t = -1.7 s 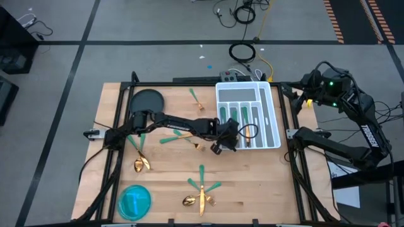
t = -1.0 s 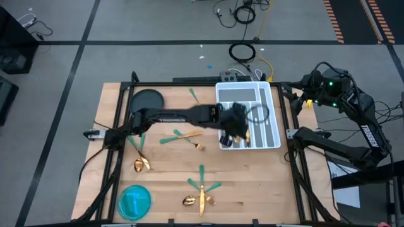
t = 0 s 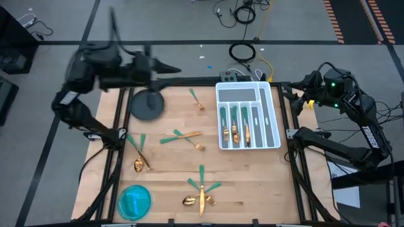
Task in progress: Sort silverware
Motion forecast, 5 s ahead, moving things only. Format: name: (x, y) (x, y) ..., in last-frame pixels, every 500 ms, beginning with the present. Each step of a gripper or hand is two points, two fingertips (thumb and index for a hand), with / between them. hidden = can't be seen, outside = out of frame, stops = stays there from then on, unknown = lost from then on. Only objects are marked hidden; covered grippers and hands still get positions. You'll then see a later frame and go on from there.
robot's left gripper: (180, 70)/(181, 78) (157, 76)/(159, 83) (164, 93)/(165, 98) (166, 102)/(167, 106) (165, 103)/(167, 107) (164, 102)/(165, 107) (165, 103)/(166, 108) stops
robot's right gripper: (281, 92)/(286, 84) (280, 92)/(285, 84) (281, 95)/(285, 86) (272, 109)/(274, 100) (269, 100)/(270, 93) (244, 135)/(242, 126) (231, 152)/(226, 143) (213, 163)/(205, 156) (209, 173)/(200, 169) (202, 186)/(193, 184) (204, 185)/(195, 184)

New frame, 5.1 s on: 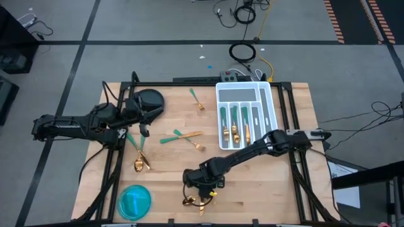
gold knife with green handle: (202, 190) (202, 190) (202, 190) (203, 190) (203, 189) (204, 188) (199, 187) (195, 181) (190, 169) (193, 142) (199, 113)
robot's left gripper: (163, 106)/(164, 111) (163, 105)/(164, 110) (163, 105)/(164, 110) (162, 104)/(164, 110) (162, 104)/(164, 109) (162, 103)/(163, 108) (161, 102)/(163, 107) (160, 100)/(162, 105) stops
robot's right gripper: (204, 185)/(195, 183) (204, 184)/(197, 183) (204, 184)/(200, 183) (202, 183)/(202, 183) (204, 182)/(204, 182) (205, 180)/(205, 180) (200, 179)/(200, 179) (196, 174)/(196, 174) (193, 164)/(193, 164) (190, 144)/(190, 144) (197, 112)/(197, 112)

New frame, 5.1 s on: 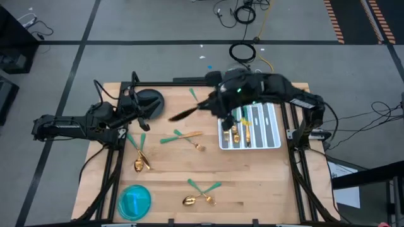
gold knife with green handle: (200, 107) (222, 76) (241, 57) (245, 70) (249, 83) (251, 101) (256, 113) (260, 116) (258, 117) (253, 118) (249, 120)
robot's left gripper: (159, 97)/(161, 102) (158, 96)/(160, 101) (158, 96)/(160, 101) (156, 94)/(158, 99) (155, 92)/(157, 96) (154, 90)/(156, 94) (155, 90)/(158, 93) (156, 91)/(159, 94) stops
robot's right gripper: (200, 105)/(200, 105) (223, 74)/(223, 74) (246, 58)/(246, 58) (252, 63)/(252, 63) (248, 79)/(248, 79) (252, 102)/(252, 102) (256, 114)/(256, 114) (262, 108)/(262, 108) (259, 109)/(259, 109) (250, 114)/(250, 114) (245, 118)/(245, 118)

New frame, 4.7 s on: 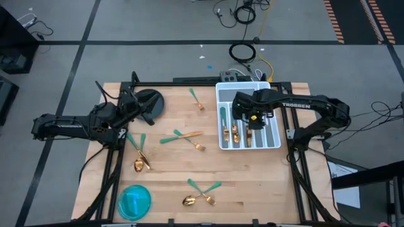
gold knife with green handle: (250, 119) (249, 120) (248, 122) (247, 124) (246, 125) (245, 125) stops
robot's left gripper: (157, 92)/(160, 96) (158, 92)/(160, 96) (158, 92)/(161, 97) (158, 92)/(161, 97) (158, 93)/(161, 98) (158, 93)/(161, 98) (158, 93)/(161, 97) (158, 93)/(161, 97) (158, 92)/(161, 97) (167, 83)/(170, 87) (183, 69)/(186, 72)
robot's right gripper: (248, 116)/(248, 116) (244, 118)/(244, 118) (245, 115)/(245, 115) (245, 118)/(245, 118) (244, 120)/(244, 120) (244, 122)/(244, 122) (244, 122)/(242, 122) (244, 121)/(239, 119) (246, 115)/(242, 112) (254, 99)/(254, 93) (271, 106)/(271, 100)

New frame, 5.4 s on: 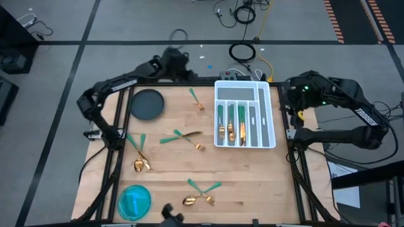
gold fork with green handle: (197, 99) (197, 99) (197, 99) (197, 99) (197, 99) (197, 99) (195, 100) (194, 101) (196, 97) (196, 93) (194, 90)
gloved human hand: outside (163, 224)/(169, 218) (174, 220)/(181, 211) (179, 216)/(187, 207) (180, 215)/(188, 206) (180, 215)/(188, 206) (179, 215)/(186, 206) (179, 216)/(186, 207) (180, 218)/(188, 209) (181, 219)/(189, 210) outside
robot's left gripper: (195, 74)/(198, 76) (193, 88)/(192, 92) (196, 95)/(194, 99) (200, 95)/(197, 98) (200, 98)/(197, 101) (200, 102)/(197, 105) (197, 105)/(196, 105) (196, 105)/(195, 105) (199, 99)/(199, 99) (199, 96)/(199, 96) (199, 91)/(199, 91)

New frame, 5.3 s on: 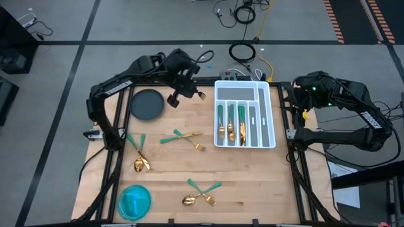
gold fork with green handle: (193, 88) (202, 85) (216, 83) (221, 95) (222, 109) (221, 119) (220, 122) (220, 123) stops
robot's left gripper: (196, 91)/(196, 91) (207, 88)/(207, 88) (221, 85)/(221, 85) (224, 97)/(224, 97) (223, 112)/(223, 112) (221, 122)/(221, 122) (220, 129)/(220, 129) (220, 133)/(220, 133) (219, 129)/(219, 129) stops

